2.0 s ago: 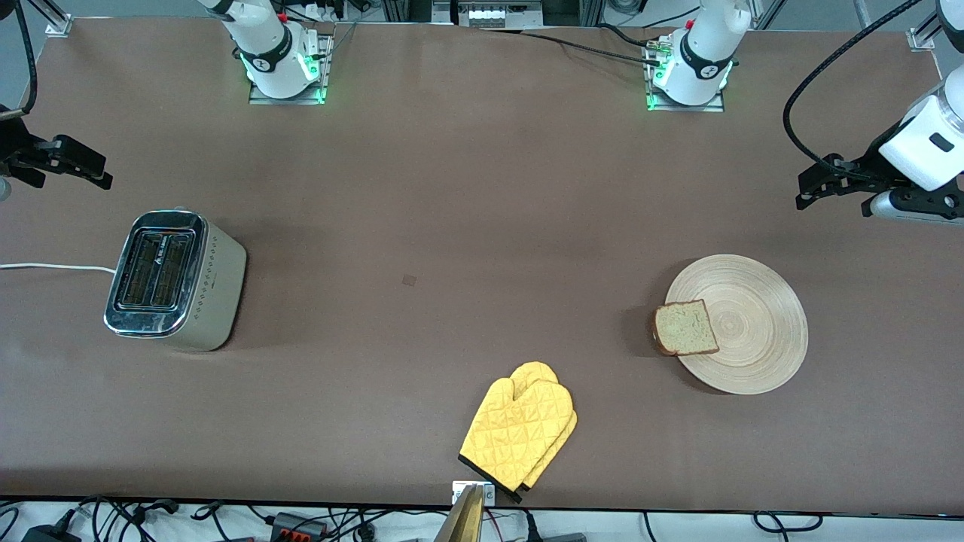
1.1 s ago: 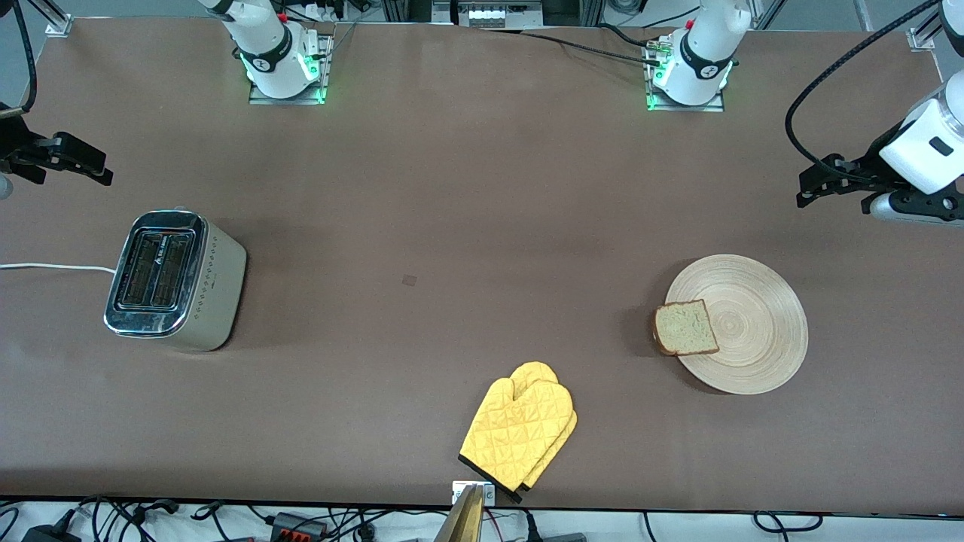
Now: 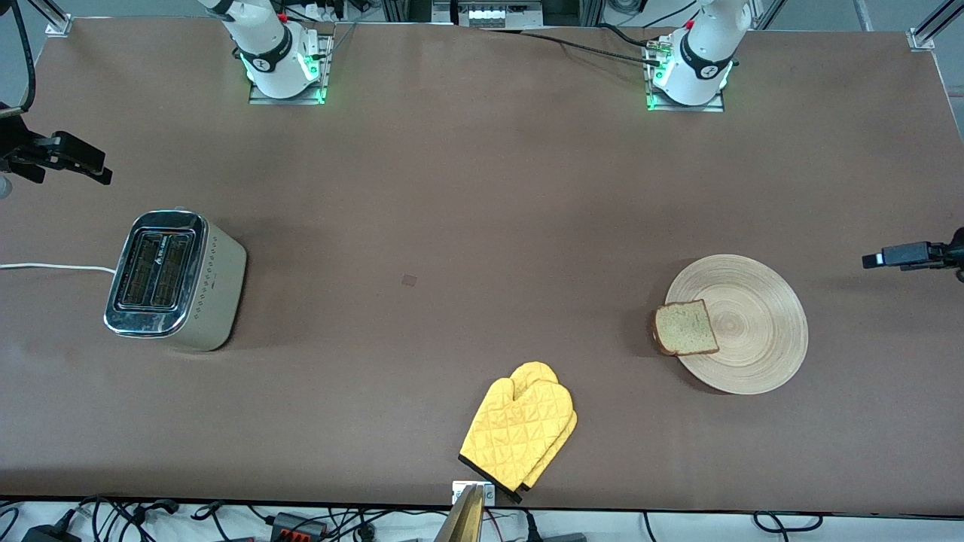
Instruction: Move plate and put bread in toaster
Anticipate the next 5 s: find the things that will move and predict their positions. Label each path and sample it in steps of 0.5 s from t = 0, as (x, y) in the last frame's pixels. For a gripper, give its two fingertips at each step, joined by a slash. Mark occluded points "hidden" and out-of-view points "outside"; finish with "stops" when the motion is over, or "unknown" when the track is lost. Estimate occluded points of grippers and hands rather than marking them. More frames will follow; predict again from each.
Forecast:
round wooden plate: (737, 324) (737, 324) (737, 324) (731, 319) (725, 315) (705, 301) (632, 280) (543, 270) (493, 271) (449, 269) (444, 269)
slice of bread: (685, 328) (685, 328) (685, 328) (679, 324) (673, 320) (653, 301) (580, 265) (494, 253) (444, 259) (400, 262) (396, 263)
robot's left gripper: (863, 263)/(897, 266) (829, 300)/(841, 304) (794, 314)/(800, 315) (786, 317)/(788, 318) (785, 317)/(786, 318) (757, 299)/(757, 300) (683, 293)/(682, 295) (588, 284)/(589, 286) (539, 281)/(540, 282) (501, 273)/(502, 275) (500, 272)/(507, 281)

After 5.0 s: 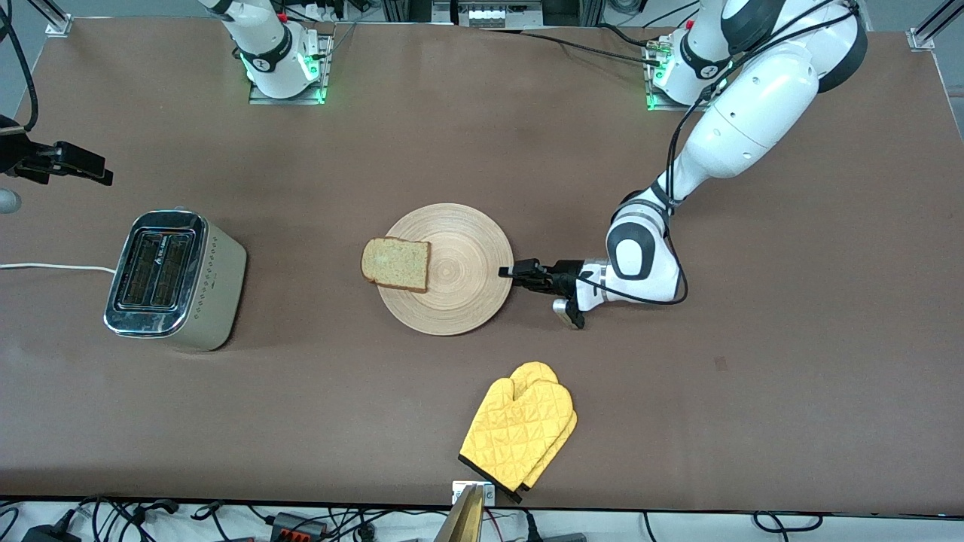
robot's left gripper: (498, 272)/(505, 279) (560, 274)/(568, 296) (672, 259)/(674, 290) (729, 260)/(743, 298) (776, 230)/(815, 267) (798, 215)/(854, 235) (814, 188)/(877, 199) (811, 190)/(875, 198) stops
robot's right gripper: (50, 179)/(108, 180) (55, 180)/(113, 181) (119, 202)/(163, 200) (176, 224)/(216, 226) (231, 229)/(266, 231) (286, 231)/(318, 230) (327, 236)/(354, 232) (328, 246)/(355, 242) (339, 251)/(365, 247) (349, 261)/(376, 256) (358, 264)/(383, 259)

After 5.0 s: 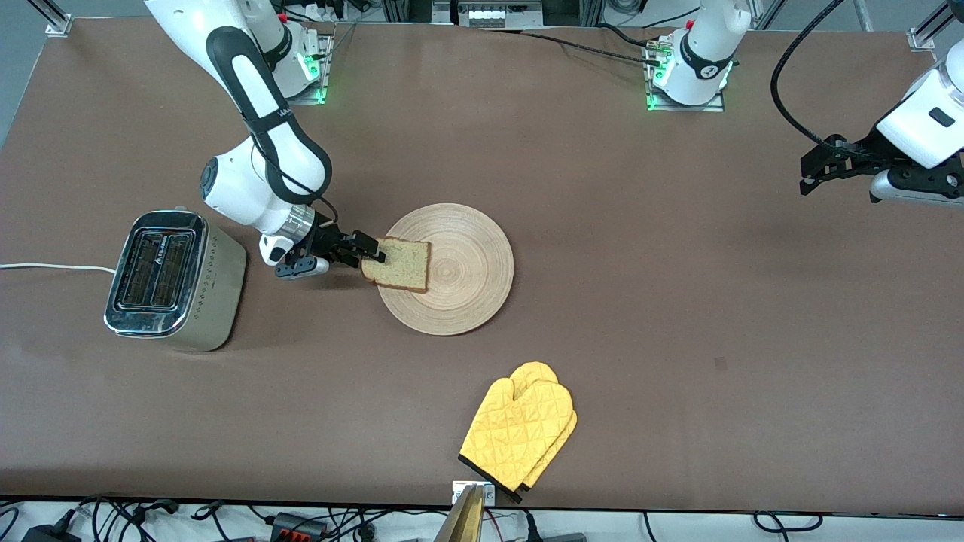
slice of bread: (396, 263) (396, 263) (400, 265) (399, 266) (394, 271) (315, 247) (236, 223) (185, 230) (149, 253) (139, 268) (142, 260)
robot's right gripper: (358, 264)/(383, 259) (362, 264)/(382, 261) (368, 265)/(378, 263) (373, 267)/(375, 266) (370, 268)/(373, 268) (334, 260)/(336, 259) (224, 225)/(228, 225) (125, 227)/(130, 227) (113, 258)/(119, 257) (107, 277)/(113, 277) (113, 265)/(118, 265)

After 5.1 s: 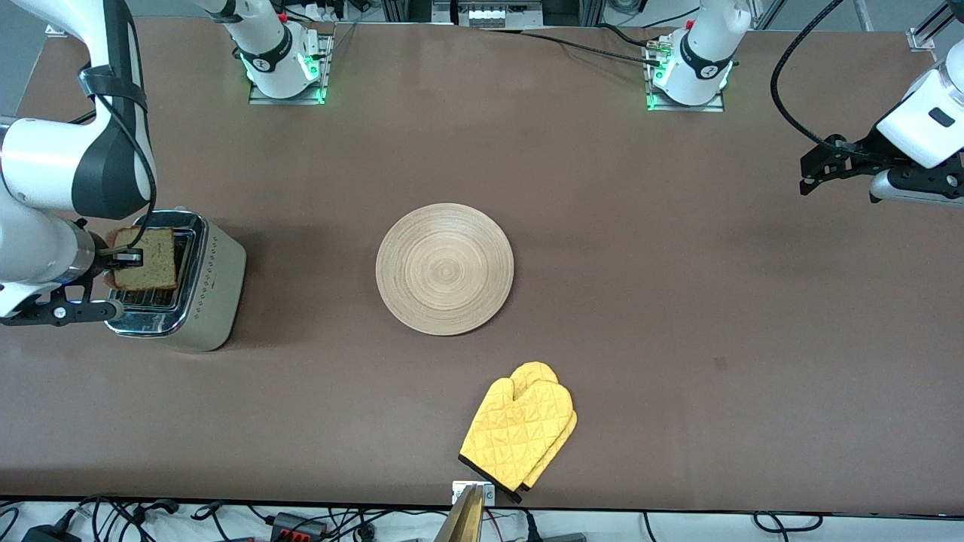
slice of bread: (143, 257) (152, 251) (141, 241) (143, 264) (150, 273) (155, 271) stops
robot's right gripper: (113, 263)/(119, 263) (114, 249)/(119, 249) (110, 240)/(115, 240) (115, 272)/(120, 272) (121, 288)/(127, 288) (110, 289)/(140, 289) (78, 257)/(142, 258) (80, 233)/(139, 234) (84, 226)/(142, 225) (86, 212)/(142, 210) (69, 220)/(130, 221)

